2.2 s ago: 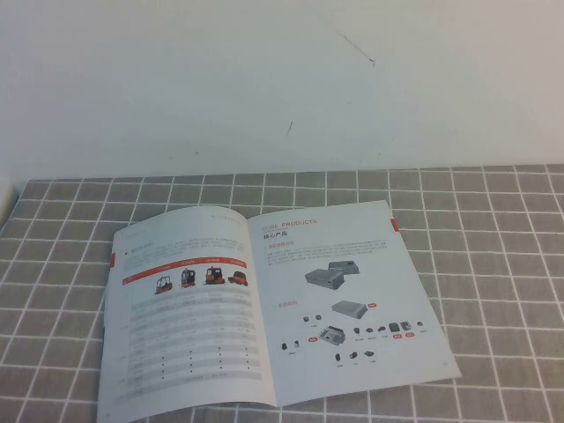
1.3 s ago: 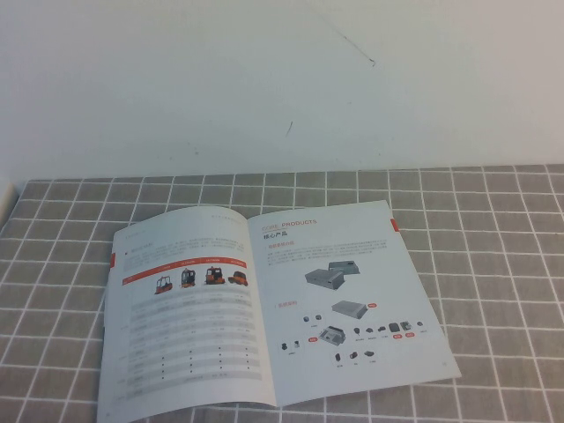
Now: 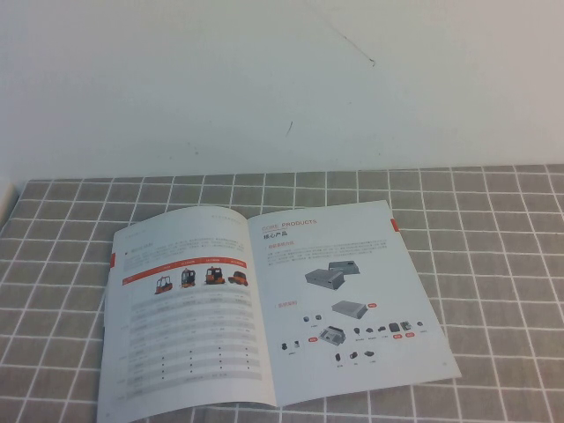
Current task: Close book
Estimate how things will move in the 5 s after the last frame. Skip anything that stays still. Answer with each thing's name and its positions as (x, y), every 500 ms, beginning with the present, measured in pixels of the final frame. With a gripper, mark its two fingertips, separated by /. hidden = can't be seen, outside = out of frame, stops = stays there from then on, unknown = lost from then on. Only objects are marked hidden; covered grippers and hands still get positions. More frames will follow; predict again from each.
left gripper: outside outside outside outside outside outside (111, 289)/(116, 306) (124, 291)/(126, 304) (133, 297)/(134, 308) (134, 305)/(135, 315) (134, 311)/(135, 320)
right gripper: outside outside outside outside outside outside (491, 233)/(507, 266) (435, 268)/(446, 296) (398, 298)/(405, 321) (397, 308)/(403, 329) (396, 315)/(402, 335)

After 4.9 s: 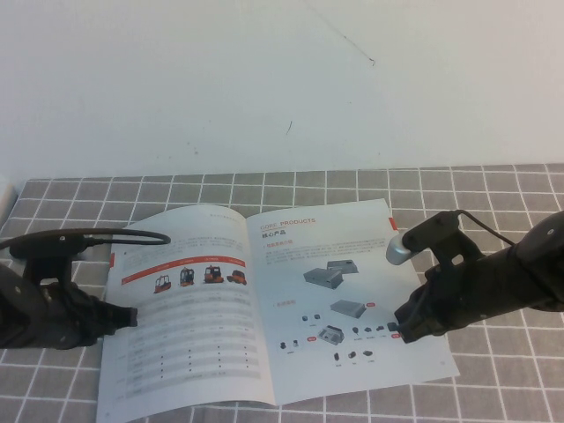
white product brochure book: (268, 308) (265, 308) (265, 308) (278, 304) (317, 295) (338, 296) (339, 298) stops
left gripper: (135, 312)/(136, 322) (131, 305)/(132, 315) (130, 309)/(131, 319) (159, 301)/(161, 311) (235, 275)/(238, 285) (273, 245)/(274, 266) (188, 206)/(181, 274) (103, 167)/(88, 282) (48, 202)/(36, 307) (38, 346)/(48, 355) (48, 349)/(57, 357)
right gripper: (396, 315)/(402, 335) (395, 314)/(400, 333) (394, 314)/(399, 332) (393, 313)/(398, 331) (396, 309)/(401, 328) (406, 292)/(411, 317) outside outside outside outside outside

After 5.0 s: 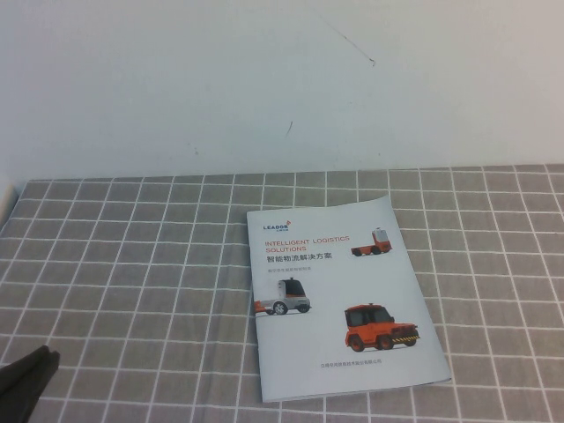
left gripper: (48, 349)/(57, 357) (37, 352)/(47, 361) (0, 397)/(2, 406) outside outside outside outside outside outside outside outside

